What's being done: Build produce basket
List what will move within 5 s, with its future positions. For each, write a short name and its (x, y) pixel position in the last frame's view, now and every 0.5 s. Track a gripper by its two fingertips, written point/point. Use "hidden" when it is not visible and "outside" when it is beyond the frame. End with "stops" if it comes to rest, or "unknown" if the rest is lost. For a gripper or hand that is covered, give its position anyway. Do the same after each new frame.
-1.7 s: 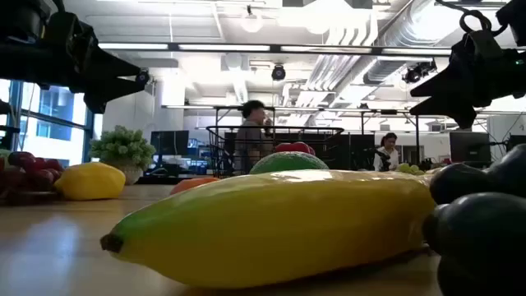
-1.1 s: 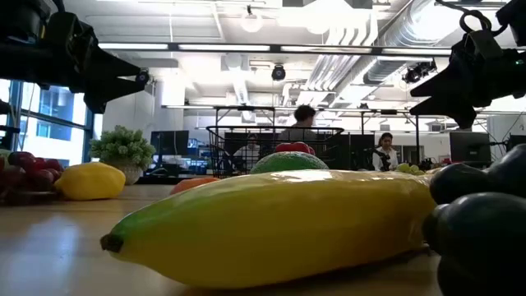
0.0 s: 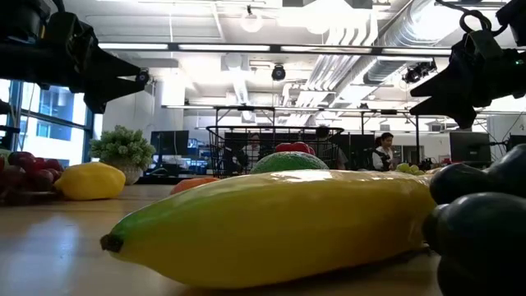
robot's right gripper: (410, 97)/(409, 113) (410, 97)/(409, 113) (410, 97)/(409, 113) (410, 97)/(409, 113) (411, 96)/(409, 112) (421, 88)/(415, 112) (415, 79)/(418, 113) (419, 79)/(450, 111) (435, 100)/(492, 124) (475, 131)/outside (489, 159)/outside

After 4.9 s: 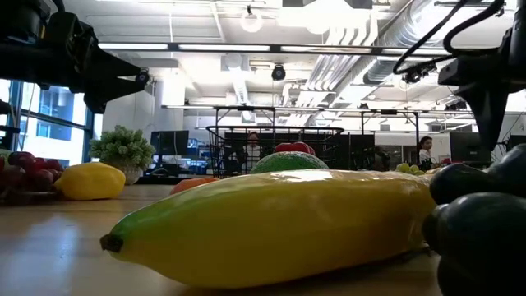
orange oblong produce: hidden hidden hidden hidden (465, 122) (387, 79) (336, 68) (309, 80) (309, 110) (301, 129) (302, 141)
robot's right gripper: (490, 154)/outside (490, 184)/outside (510, 196)/outside (494, 178)/outside (452, 114)/(494, 115) (370, 78)/(396, 83) (314, 66)/(329, 73) (311, 80)/(323, 87) (307, 114)/(318, 119) (300, 134)/(313, 139) (302, 144)/(315, 147)

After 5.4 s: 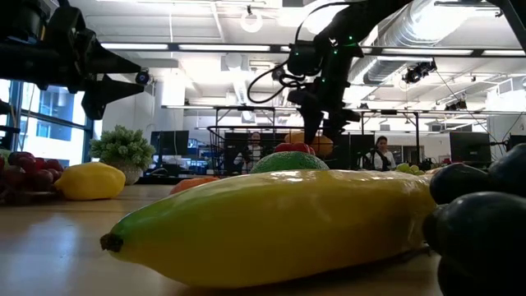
robot's left gripper: (144, 88)/(141, 71) (144, 88)/(141, 69) (144, 87)/(142, 67) (143, 55)/(138, 33) (131, 34)/(127, 10) (100, 14)/outside (51, 28)/outside (74, 73)/(61, 48) (86, 85)/(81, 66) (86, 89)/(85, 66) (123, 90)/(131, 62)
robot's right gripper: (308, 146)/(323, 149) (306, 145)/(321, 149) (303, 144)/(323, 150) (300, 125)/(322, 134) (296, 102)/(318, 114) (293, 98)/(316, 111) (294, 100)/(316, 111) (295, 100)/(315, 111) (295, 100)/(316, 112) (297, 101)/(317, 112) (307, 105)/(325, 114)

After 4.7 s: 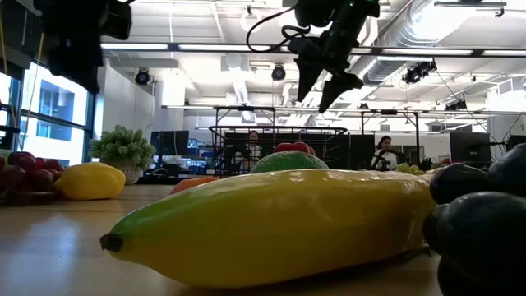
yellow lemon: (90, 181) (90, 181) (90, 181) (90, 181) (95, 180) (128, 152) (188, 105) (219, 94) (236, 98) (238, 127) hidden
robot's left gripper: (99, 92)/(105, 67) (122, 104)/(132, 81) (106, 144)/(120, 132) (90, 173)/(102, 171) (92, 184)/(97, 186) (130, 155)/(133, 154) (194, 102)/(198, 99) (225, 90)/(230, 87) (236, 100)/(242, 98) (236, 133)/(243, 132) (234, 138)/(245, 137)
robot's right gripper: (300, 103)/(319, 113) (308, 99)/(326, 109) (311, 92)/(328, 103) (311, 92)/(328, 103) (310, 92)/(328, 103) (310, 88)/(329, 102) (307, 77)/(330, 95) (306, 77)/(335, 91) (306, 78)/(335, 91) (310, 86)/(336, 96) (313, 88)/(339, 97)

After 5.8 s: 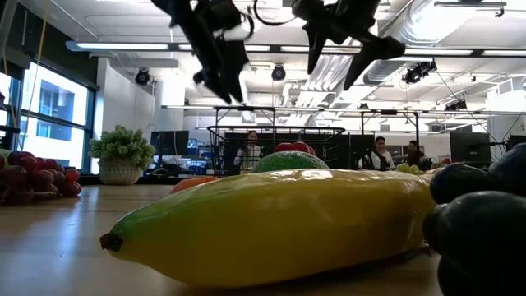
red bell pepper: (293, 166) (293, 166) (293, 166) (293, 166) (287, 153) (275, 132) (264, 110) (256, 86) (277, 98) (281, 128) hidden
robot's left gripper: (230, 101)/(240, 100) (209, 56)/(217, 50) (189, 69)/(194, 59) (181, 87)/(186, 76) (183, 86)/(188, 75) (183, 86)/(188, 76) (183, 86)/(188, 76) (184, 85)/(190, 75) (194, 78)/(201, 68) stops
robot's right gripper: (311, 74)/(343, 89) (296, 63)/(337, 84) (284, 103)/(330, 121) (278, 147)/(325, 161) (286, 170)/(317, 178) (277, 148)/(300, 154) (252, 102)/(268, 109) (252, 79)/(264, 85) (273, 93)/(281, 96) (276, 123)/(284, 125) (276, 146)/(285, 148)

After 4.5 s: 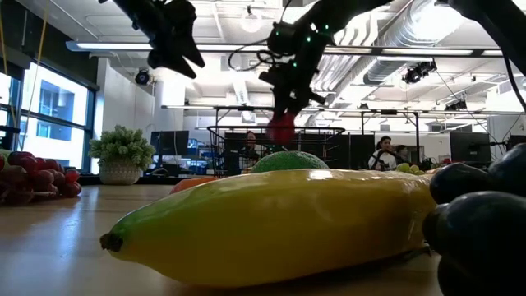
robot's left gripper: (196, 77)/(203, 67) (195, 77)/(203, 67) (195, 78)/(203, 68) (190, 81)/(198, 68) (168, 94)/(177, 80) (125, 95)/(118, 78) (76, 85)/(35, 60) outside outside outside outside
robot's right gripper: (276, 123)/(284, 125) (276, 146)/(285, 148) (278, 151)/(289, 154) (276, 149)/(291, 153) (275, 131)/(289, 135) (276, 113)/(291, 119) (279, 112)/(294, 117) (272, 108)/(288, 115) stops

